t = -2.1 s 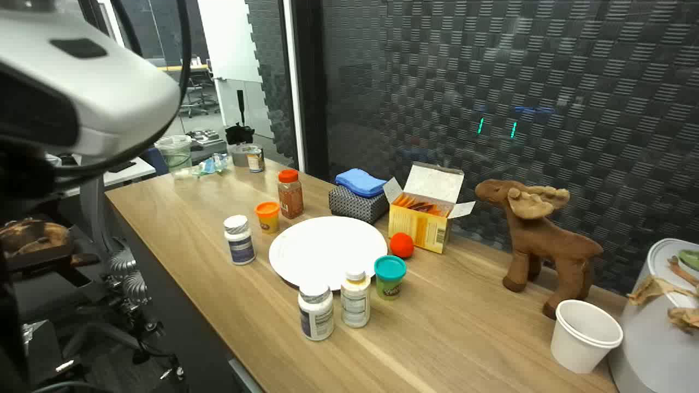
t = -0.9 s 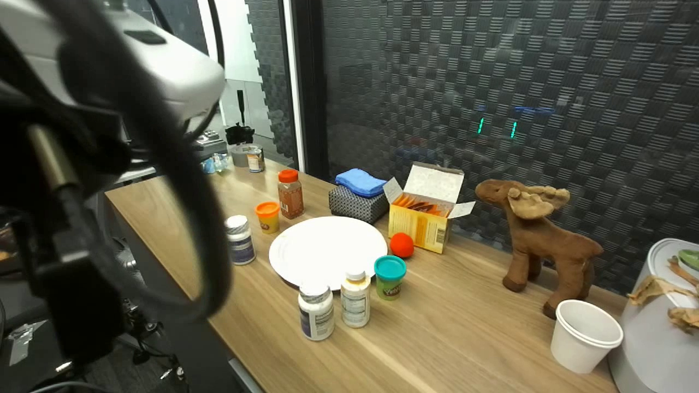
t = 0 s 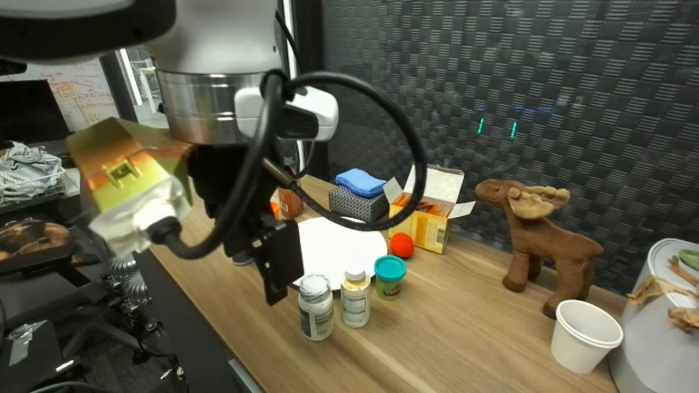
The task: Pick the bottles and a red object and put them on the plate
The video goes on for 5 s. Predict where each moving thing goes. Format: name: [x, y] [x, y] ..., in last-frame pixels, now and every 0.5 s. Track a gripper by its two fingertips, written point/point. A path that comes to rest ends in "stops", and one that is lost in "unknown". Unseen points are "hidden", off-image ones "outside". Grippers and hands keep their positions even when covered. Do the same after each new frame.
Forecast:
white pill bottle: [316, 310] [316, 310] [316, 310] [316, 309] [310, 295] [315, 262] [320, 230] [328, 211] [342, 219] [351, 225] [354, 226]
gripper: [276, 298]/[236, 256] [307, 304]/[266, 266] [330, 310]/[289, 273] [330, 312]/[304, 287] [319, 292]/[299, 274] [280, 235]/[260, 223] [312, 192]/[292, 187] [340, 199]/[322, 192] [357, 208]/[340, 200] [361, 220]/[345, 212] [368, 214]/[337, 201]

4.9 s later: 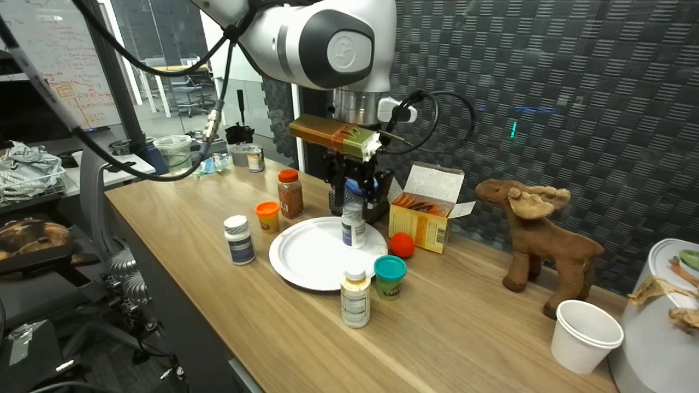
clear bottle of yellow pills: [355, 296] [355, 296] [355, 296] [355, 296] [355, 296] [355, 296] [355, 296] [347, 277] [330, 240] [327, 235] [337, 237]
gripper: [366, 218]/[341, 207] [377, 192]/[336, 178] [391, 221]/[343, 197] [383, 262]/[335, 229] [373, 280]/[326, 247] [369, 289]/[331, 262] [363, 280]/[348, 269] [358, 263]/[343, 253] [331, 216]/[316, 211] [335, 217]/[322, 212] [347, 216]/[334, 211]

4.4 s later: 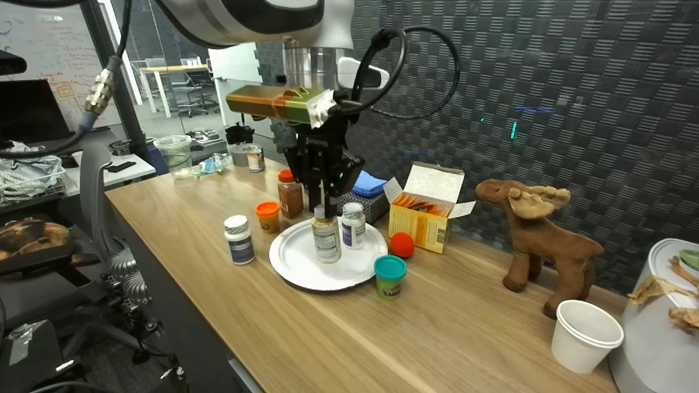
clear bottle of yellow pills: [325, 235] [335, 237] [345, 239] stops
gripper: [331, 217]/[318, 212] [345, 215]/[332, 210] [353, 220]/[341, 215] [364, 219]/[334, 207] [404, 205]/[359, 188] [425, 238]/[379, 213] [418, 266]/[376, 238] [419, 285]/[378, 253] [414, 283]/[373, 251] [404, 291]/[373, 265] [405, 280]/[382, 263]

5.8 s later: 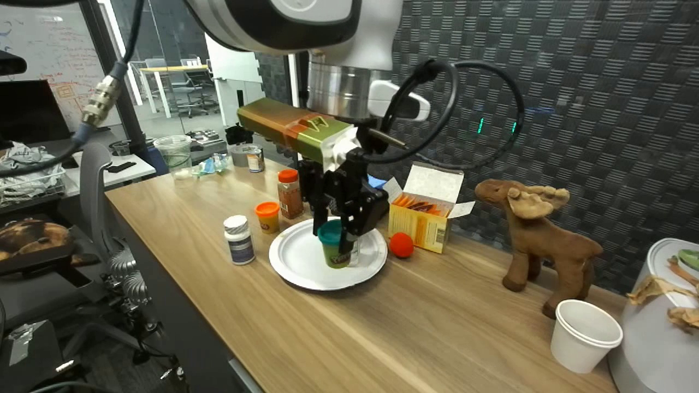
green tub with teal lid: [335, 243] [291, 255] [299, 254] [319, 249] [329, 258] stops
gripper: [347, 252]/[323, 236] [301, 261]/[275, 250] [309, 258]/[284, 251] [331, 249]/[307, 242] [340, 261]/[316, 253] [341, 266]/[316, 256] [354, 258]/[311, 240] [317, 221]/[273, 204] [257, 214]/[213, 202] [233, 234]/[187, 225] [246, 232]/[200, 227]

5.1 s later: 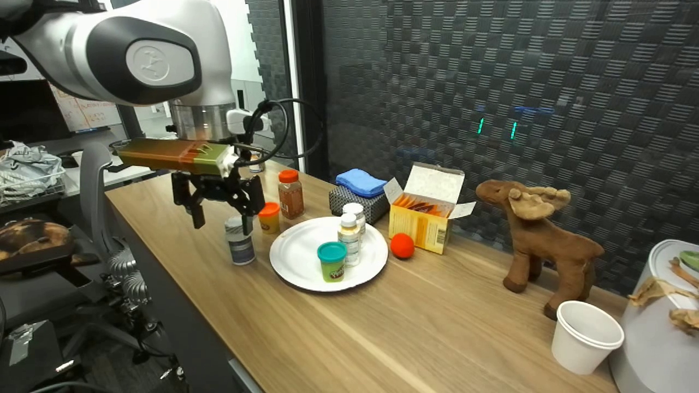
white bottle with blue label: [239, 240] [239, 240] [235, 228] [250, 200] [284, 203] [309, 213] [317, 221] stops
gripper: [247, 232]/[202, 227] [250, 230]/[214, 227] [243, 216]/[222, 214] [256, 184]/[235, 183] [294, 192]/[274, 190] [320, 200]/[301, 198] [325, 210]/[307, 207] [326, 204]/[294, 195] [306, 156]/[268, 151] [278, 159]/[240, 156] [279, 179]/[241, 175]

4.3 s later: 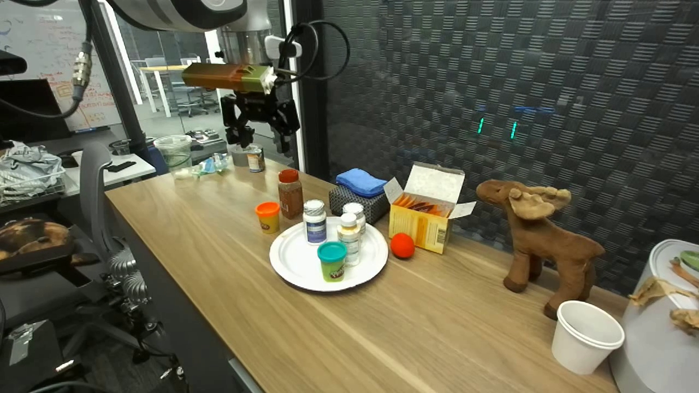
spice bottle with red cap: [291, 194] [291, 194] [291, 194] [291, 194] [292, 193] [294, 192] [294, 192] [295, 192] [297, 188] [288, 159] [278, 160]
gripper: [287, 151]/[249, 147] [279, 173]/[241, 169] [279, 179]/[242, 175] [285, 180]/[248, 176] [291, 177]/[260, 174] [304, 174]/[269, 173] [312, 177]/[276, 176] [310, 179]/[287, 178] [309, 173]/[291, 173] [300, 141]/[280, 142] [293, 139]/[270, 140]

